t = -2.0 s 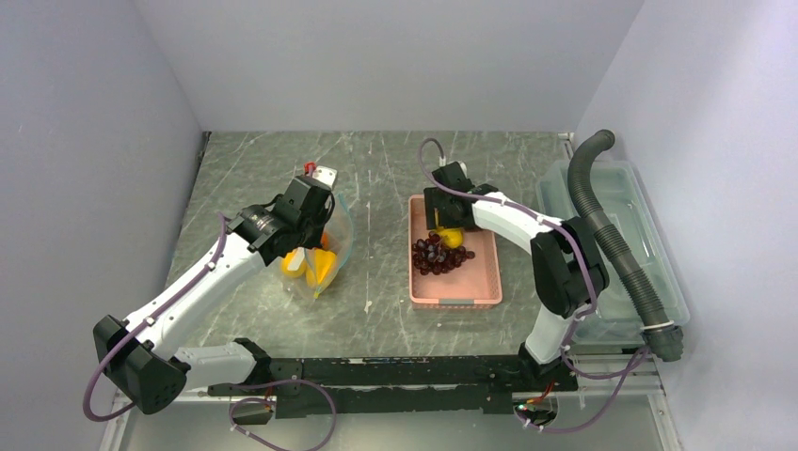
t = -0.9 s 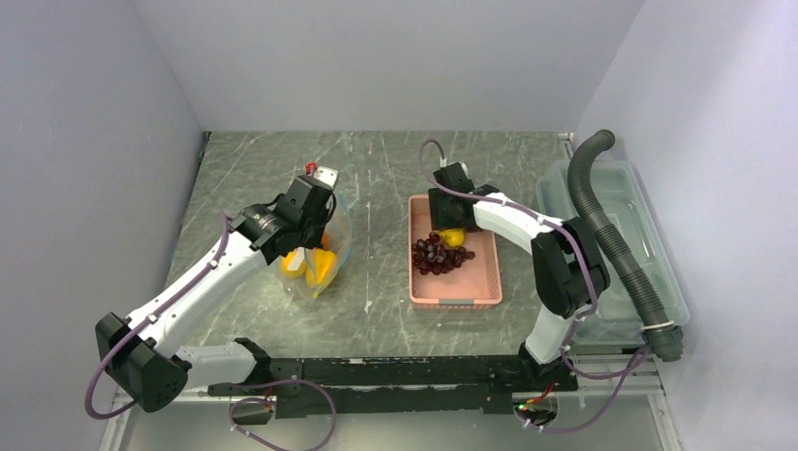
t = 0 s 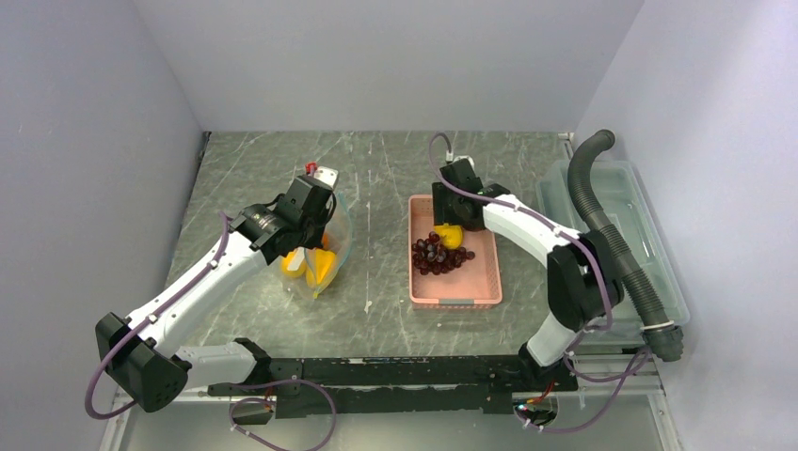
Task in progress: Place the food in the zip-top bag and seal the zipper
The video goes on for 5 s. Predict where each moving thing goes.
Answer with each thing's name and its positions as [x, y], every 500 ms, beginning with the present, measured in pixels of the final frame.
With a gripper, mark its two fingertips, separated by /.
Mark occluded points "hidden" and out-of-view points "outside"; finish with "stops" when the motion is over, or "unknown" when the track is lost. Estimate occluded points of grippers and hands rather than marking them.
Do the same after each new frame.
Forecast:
long yellow mango: [449, 229] [450, 229] [451, 228] [433, 224] [411, 219] [387, 217] [363, 229] [339, 240] [341, 236] [335, 245] [332, 253]
robot's right gripper: [440, 219]/[463, 218] [437, 232]/[462, 230] [438, 231]/[461, 229] [443, 205]/[468, 204] [423, 198]/[447, 197] [378, 220]/[399, 215] [341, 234]/[362, 232] [330, 239]/[351, 241] [334, 233]/[356, 239] [328, 228]/[355, 236] [326, 230]/[355, 236]

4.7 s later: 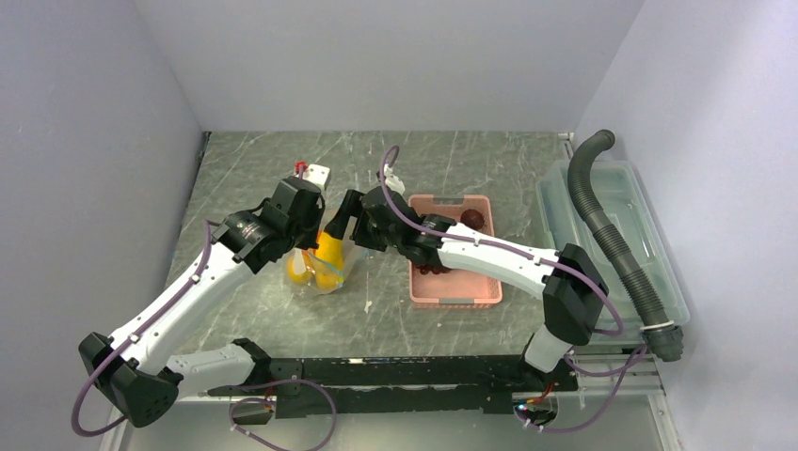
bunch of dark red grapes: [440, 255] [440, 255] [440, 255] [440, 255] [440, 255] [440, 255] [441, 255] [442, 253] [445, 250] [448, 247] [452, 234]
robot's right gripper: [327, 229]/[356, 237] [326, 227]/[355, 232] [343, 219]/[373, 219] [388, 230]/[421, 224] [423, 243]/[458, 237] [426, 254]/[461, 247] [421, 260]/[454, 253] [417, 256]/[449, 252] [428, 249]/[437, 249] [438, 247]/[442, 247] [447, 232]/[451, 232]

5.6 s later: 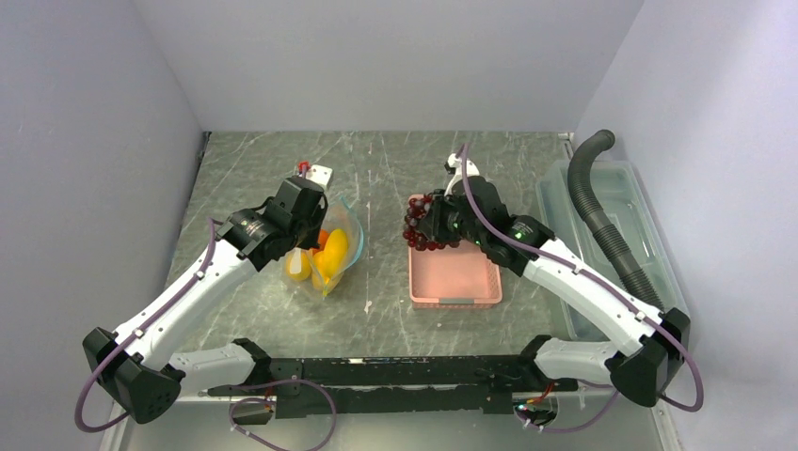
bunch of dark red grapes: [429, 223] [388, 217] [353, 220] [344, 223] [339, 239] [335, 249] [334, 255] stops
robot's right gripper: [421, 225]/[426, 224] [380, 218]/[384, 218] [346, 222]/[350, 222] [333, 223]/[337, 224] [328, 239]/[332, 240] [319, 247]/[324, 248] [308, 243]/[332, 246] [322, 231]/[347, 233] [350, 232]/[375, 233] [358, 253]/[375, 254] [364, 253]/[365, 253]

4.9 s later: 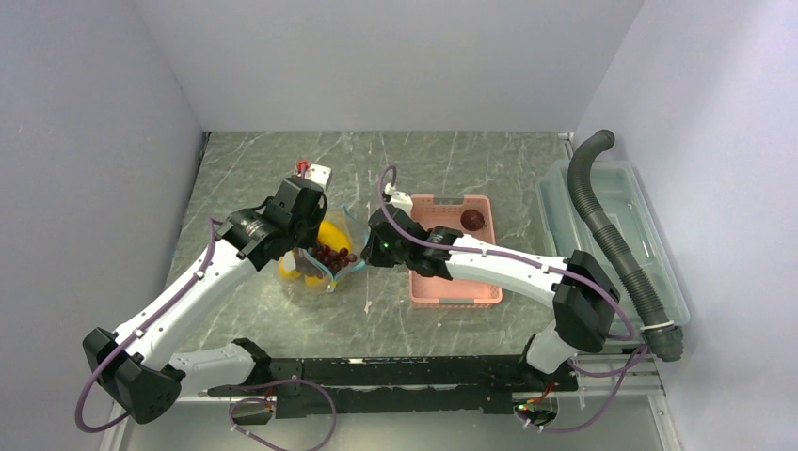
clear zip-top bag: [324, 250] [333, 245] [339, 247] [342, 249] [331, 250] [327, 253] [325, 256] [322, 259] stops
long yellow mango: [334, 239] [346, 233] [351, 234] [353, 236] [345, 238] [341, 240] [339, 248] [336, 255] stops
bunch of dark red grapes: [332, 258] [333, 254] [334, 258] [332, 262] [321, 262] [319, 266] [314, 268] stops
round yellow lemon: [291, 265] [311, 268] hidden hidden hidden hidden hidden hidden hidden hidden hidden
yellow pear-shaped fruit: [315, 273] [337, 274] [345, 273] [348, 270] [336, 258] [334, 260] [329, 263] [325, 266] stops
robot's right gripper: [364, 254]/[364, 254] [362, 238]/[363, 238] [366, 225]/[367, 225] [372, 245]/[372, 245] [371, 230]/[390, 229] [414, 202]/[439, 202] [436, 210]/[467, 209] [446, 223]/[480, 220] [449, 218]/[481, 215] [453, 219]/[485, 214] [455, 219]/[482, 215]

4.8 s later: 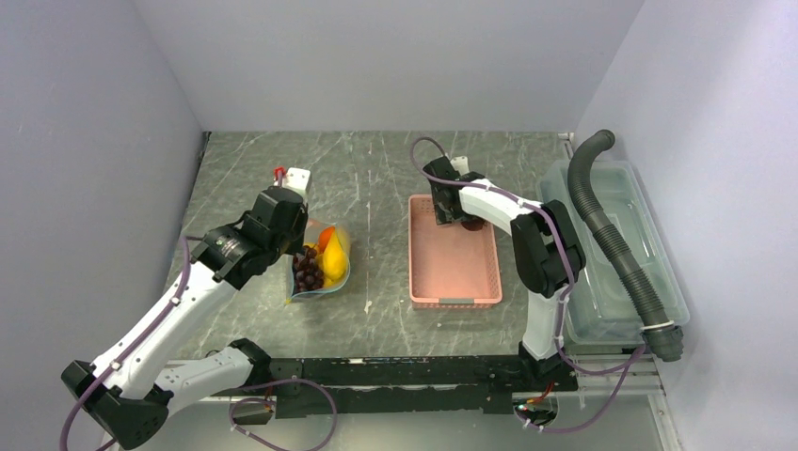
round dark red plum: [473, 221] [470, 221] [469, 219] [450, 209] [417, 210] [367, 238] [330, 255] hidden hidden hidden hidden
robot's right gripper: [454, 220]/[484, 216] [460, 217]/[480, 214] [462, 217]/[480, 216] [453, 203]/[473, 203] [414, 201]/[432, 198] [364, 238]/[378, 229] [328, 258]/[342, 245] [313, 266]/[327, 251] [312, 250]/[329, 238] [310, 237]/[332, 225] [311, 236]/[340, 222]

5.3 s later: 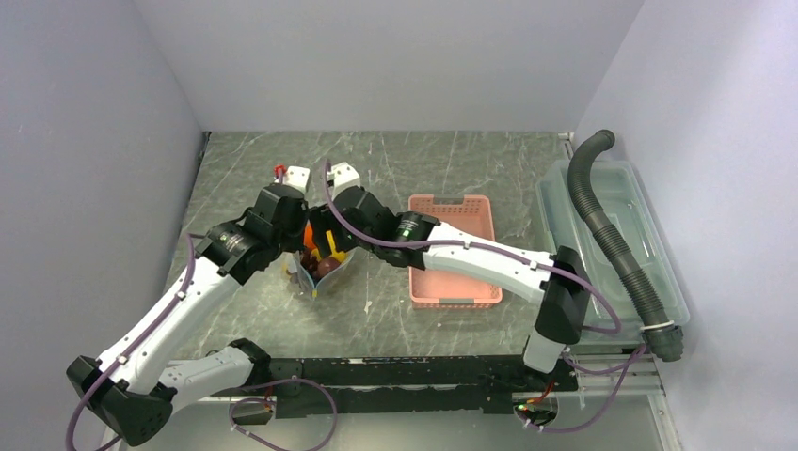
clear zip-top bag: [318, 255] [318, 254] [317, 253] [314, 252] [310, 250] [309, 249] [311, 250] [315, 251] [319, 252] [335, 272] [348, 288]
long yellow mango: [333, 244] [330, 242] [329, 239] [327, 238] hidden [318, 237] [317, 238] [316, 240] [314, 241] [327, 262] [337, 278]
bunch of dark red grapes: [312, 264] [312, 264] [312, 264] [309, 263] hidden hidden hidden hidden [322, 280] [342, 302] [358, 319]
round dark red plum: [328, 267] [327, 268] [325, 268] [321, 268] hidden hidden hidden hidden hidden hidden [350, 285]
small orange fruit: [314, 237] [314, 237] [314, 235] [313, 235] [311, 236] [312, 235] [312, 238] [310, 244] [308, 250] [320, 276] [330, 297]
robot's left gripper: [296, 232]/[296, 232] [297, 232]/[297, 232] [298, 233]/[298, 233] [296, 232]/[296, 232] [291, 230]/[291, 230] [289, 229]/[289, 229] [288, 229]/[288, 229] [291, 230]/[291, 230] [277, 225]/[292, 224] [267, 220]/[299, 222] [303, 223]/[330, 244]
robot's right gripper: [315, 238]/[344, 224] [329, 232]/[359, 218] [335, 254]/[362, 241] [315, 284]/[341, 271] [291, 293]/[319, 279] [299, 290]/[324, 283] [314, 278]/[324, 276] [328, 270]/[330, 269] [340, 281]/[342, 279] [357, 289]/[358, 287] [371, 307]/[372, 304]

